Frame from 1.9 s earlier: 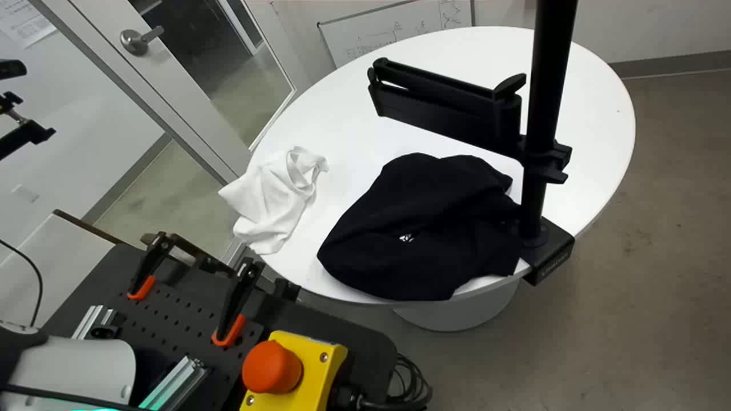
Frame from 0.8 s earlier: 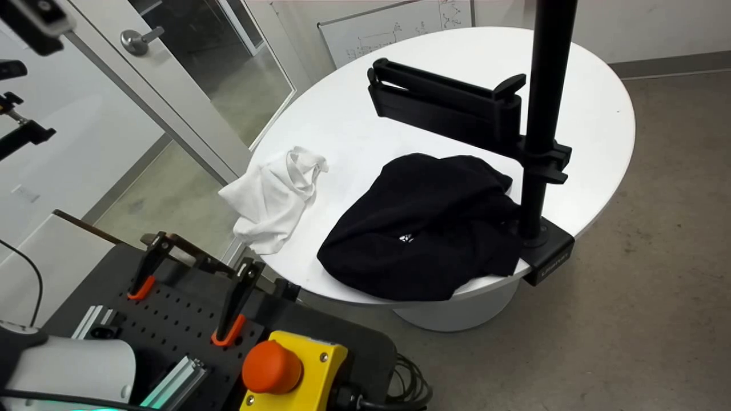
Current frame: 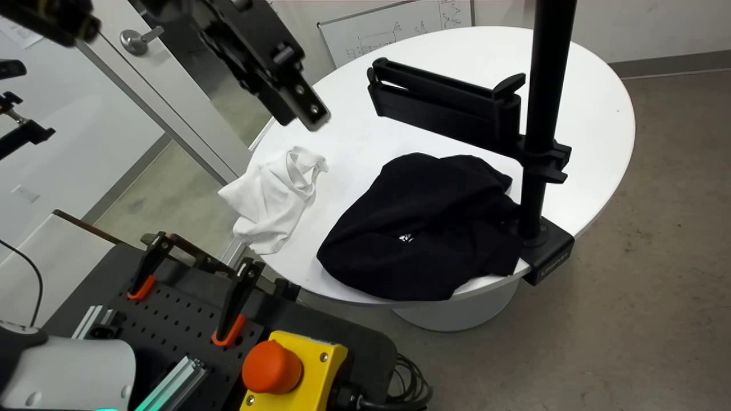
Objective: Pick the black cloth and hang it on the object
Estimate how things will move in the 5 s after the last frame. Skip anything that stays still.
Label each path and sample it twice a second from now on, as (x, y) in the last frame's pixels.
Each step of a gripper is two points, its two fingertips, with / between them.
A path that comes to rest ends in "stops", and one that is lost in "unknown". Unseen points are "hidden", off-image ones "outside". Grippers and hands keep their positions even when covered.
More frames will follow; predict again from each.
black cloth: (420, 227) (420, 227) (420, 227) (420, 227) (420, 227) (420, 227) (421, 225) (422, 222) (413, 229) (402, 239) (385, 231)
gripper: (324, 124)/(295, 121) (374, 165)/(344, 164) (381, 161)/(352, 161) (392, 163)/(363, 156) (403, 195)/(376, 181) (409, 224)/(381, 206) (416, 244)/(390, 223) (413, 240)/(401, 231) (406, 240)/(402, 238) (387, 247)/(384, 245) (368, 221)/(364, 219)

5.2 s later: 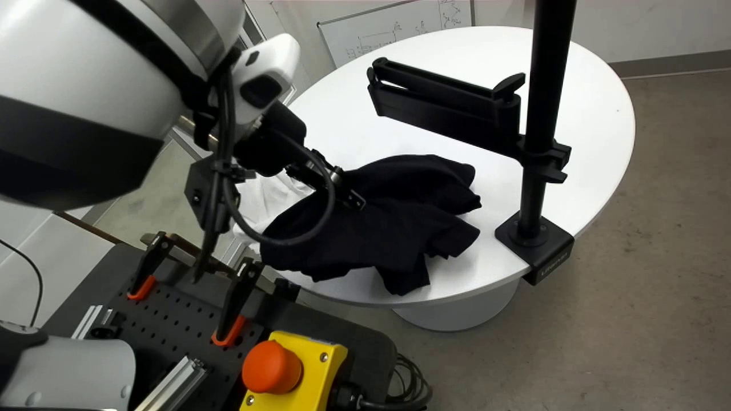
black cloth: (377, 221) (363, 210) (364, 193) (378, 149) (356, 52) (387, 8) (451, 2) (475, 17) (469, 49) (456, 85) (443, 121)
gripper: (359, 207)/(356, 206) (343, 193)/(340, 191) (353, 171)/(349, 170) (369, 122)/(365, 122) outside outside outside outside outside (438, 91)/(432, 94) (407, 153)/(401, 154)

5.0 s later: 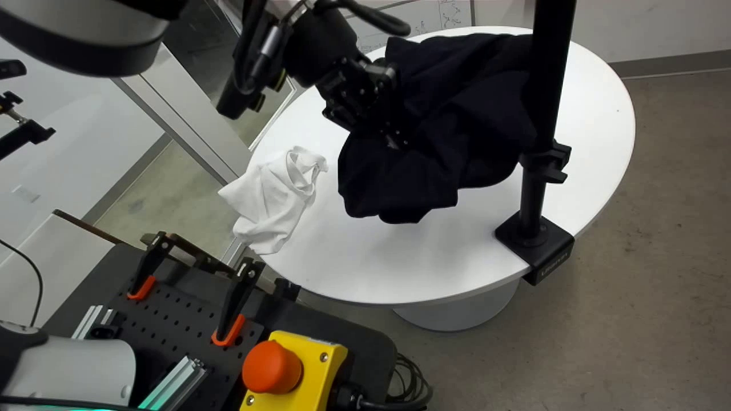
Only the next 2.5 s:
black cloth: (443, 121) (458, 136) (460, 141) stops
gripper: (407, 153)/(401, 154) (405, 184)/(376, 188) (411, 183)/(367, 188) (406, 171)/(363, 172) (388, 175)/(346, 167) (357, 201)/(317, 190)

